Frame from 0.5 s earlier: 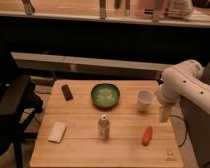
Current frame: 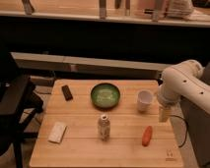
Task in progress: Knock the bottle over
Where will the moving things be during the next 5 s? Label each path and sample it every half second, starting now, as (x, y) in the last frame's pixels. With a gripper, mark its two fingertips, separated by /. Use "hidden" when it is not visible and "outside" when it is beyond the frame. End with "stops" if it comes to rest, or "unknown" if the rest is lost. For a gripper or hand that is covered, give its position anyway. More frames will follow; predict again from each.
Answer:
robot's right gripper: (162, 121)/(156, 97) (162, 121)/(156, 97) (162, 121)/(156, 97) (162, 121)/(156, 97) (154, 123)/(147, 99) (150, 125)/(141, 101) (148, 127)/(139, 103) (144, 127)/(135, 104) (140, 128)/(130, 105) (140, 129)/(130, 105) (137, 130)/(127, 106)

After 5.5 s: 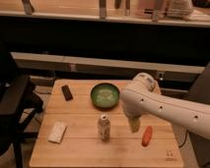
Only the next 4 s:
clear plastic bottle: (104, 128) (104, 128) (104, 128) (103, 128) (103, 128) (100, 129) (95, 130) (90, 130) (81, 133)
robot's right gripper: (134, 131)/(124, 107) (131, 128)/(124, 111) (128, 126)/(123, 114) (123, 121)/(123, 119) (111, 121)/(111, 120) (109, 123)/(109, 121) (102, 126)/(101, 124) (96, 126)/(95, 124) (95, 126)/(94, 125)

